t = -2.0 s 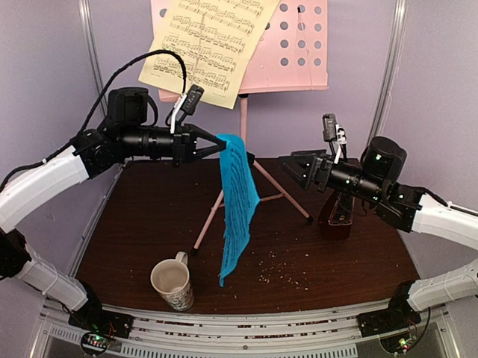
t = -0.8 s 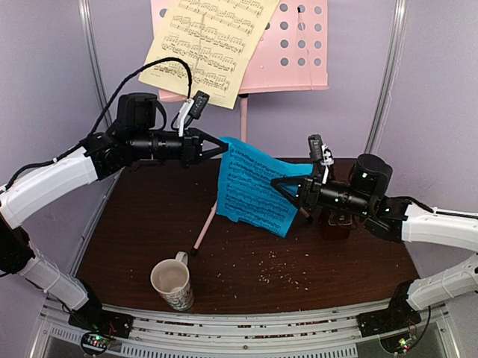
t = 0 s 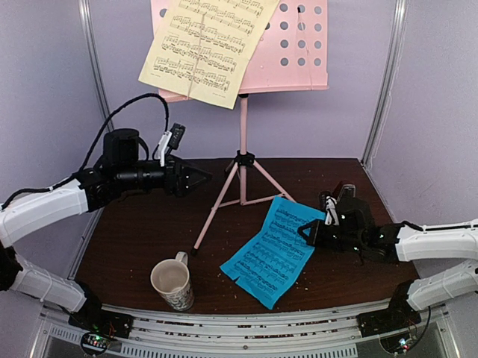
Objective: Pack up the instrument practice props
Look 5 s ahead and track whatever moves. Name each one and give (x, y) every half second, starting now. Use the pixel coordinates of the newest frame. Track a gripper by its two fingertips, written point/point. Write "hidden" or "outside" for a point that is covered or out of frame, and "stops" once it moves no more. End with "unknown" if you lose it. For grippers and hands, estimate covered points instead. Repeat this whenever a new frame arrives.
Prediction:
blue sheet music: (273, 252) (272, 262) stops
yellow sheet music: (208, 42) (208, 42) (208, 42) (208, 42) (208, 42) (208, 42) (210, 42) (195, 42) (151, 38) (112, 80) (99, 133)
left gripper: (212, 175)/(211, 177) (177, 156)/(176, 159) (147, 127)/(148, 131) (146, 97)/(147, 100) (147, 73)/(148, 76) (152, 70)/(153, 73) (154, 72)/(155, 75) (139, 70)/(140, 73) (97, 66)/(99, 69) (51, 80)/(54, 83) (37, 105)/(40, 107)
right gripper: (297, 229)/(299, 232) (301, 239)/(304, 242) (296, 191)/(309, 186) (237, 116)/(243, 116) (194, 62)/(195, 65) (190, 54)/(191, 57) (192, 46)/(193, 49) (194, 47)/(196, 49) (197, 47)/(199, 49) (199, 51)/(202, 51) (211, 63)/(217, 62)

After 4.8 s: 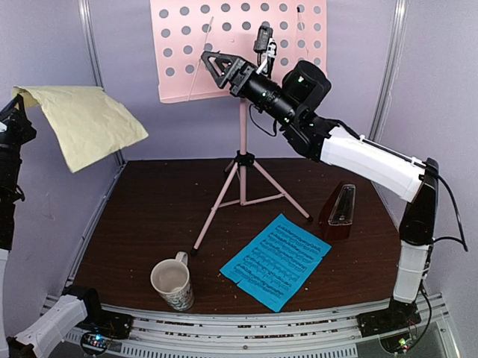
yellow sheet music: (86, 122) (131, 157) (176, 192) (220, 226) (239, 256) (261, 272) (271, 272) stops
left gripper: (18, 95)/(21, 97) (82, 127)/(84, 129) (146, 159)/(147, 162) (209, 191)/(210, 194) (255, 217)/(255, 221) (243, 209)/(239, 218) (219, 192)/(213, 203) (220, 189)/(217, 196) (223, 194)/(220, 200) stops
right gripper: (202, 54)/(205, 53) (234, 84)/(245, 81) (266, 113)/(284, 110) (298, 142)/(324, 139) (305, 152)/(329, 149) (295, 162)/(316, 161) (271, 164)/(287, 163) (247, 159)/(258, 157) (242, 159)/(249, 156) stops

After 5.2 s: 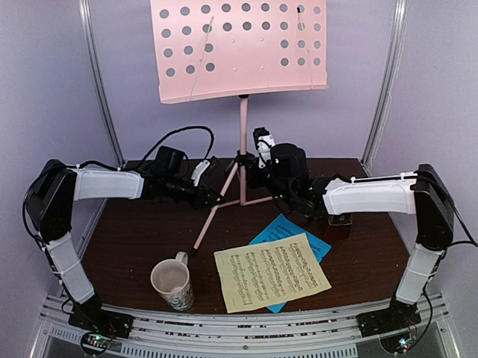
right gripper: (243, 160)/(251, 158) (244, 163)/(252, 160) (242, 165)/(255, 160) (241, 161)/(253, 157) (244, 162)/(252, 158) (246, 163)/(252, 159) (247, 163)/(253, 160) (246, 166)/(256, 162) (250, 168)/(260, 162) (250, 165)/(257, 160) (249, 165)/(254, 161)

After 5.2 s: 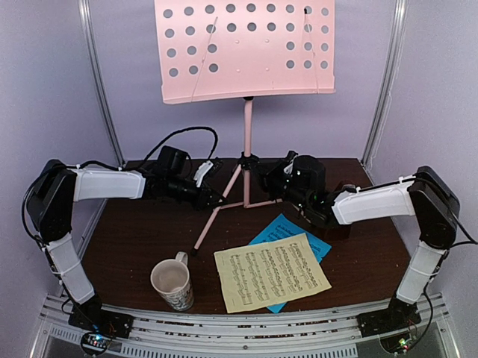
pink music stand: (247, 96) (247, 96) (247, 97) (247, 97) (248, 97) (249, 98) (246, 98) (243, 98) (247, 99) (258, 100) (264, 103)
left gripper: (227, 198)/(223, 204) (227, 198)/(223, 204) (226, 198)/(222, 204) (228, 194)/(225, 199) (232, 192)/(227, 198) (232, 188)/(228, 196) (236, 180)/(230, 189) (241, 174)/(232, 186) (248, 173)/(238, 185) (257, 174)/(245, 187) (254, 178)/(242, 190)
right gripper: (249, 165)/(254, 161) (246, 161)/(254, 158) (261, 141)/(272, 141) (245, 130)/(255, 130) (240, 109)/(251, 107) (240, 111)/(251, 110) (236, 118)/(247, 117) (232, 126)/(243, 125) (234, 129)/(245, 128) (242, 128)/(252, 128) (243, 130)/(253, 130)

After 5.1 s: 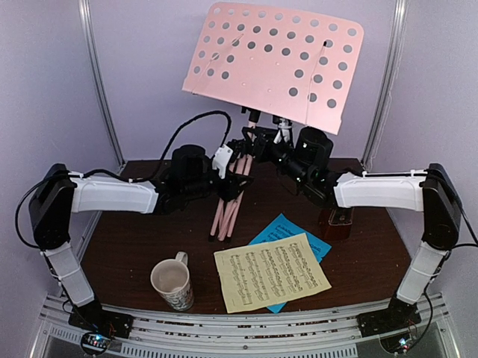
pink music stand: (264, 104) (258, 118) (243, 152) (237, 183) (238, 196) (240, 200) (241, 201) stops
left gripper: (253, 179)/(241, 191) (236, 184)/(223, 194) (214, 202)/(201, 210) (197, 220)/(185, 227) (191, 227)/(179, 232) (195, 225)/(184, 230) (204, 220)/(191, 225) (212, 216)/(197, 219) (214, 212)/(198, 214) (163, 204)/(158, 212) (118, 197)/(121, 211)
right gripper: (243, 131)/(253, 131) (251, 149)/(269, 148) (269, 159)/(291, 157) (286, 157)/(309, 158) (298, 157)/(321, 160) (305, 162)/(328, 166) (307, 155)/(331, 159) (308, 148)/(334, 153) (314, 147)/(339, 150) (347, 184)/(363, 178) (376, 218)/(385, 203)

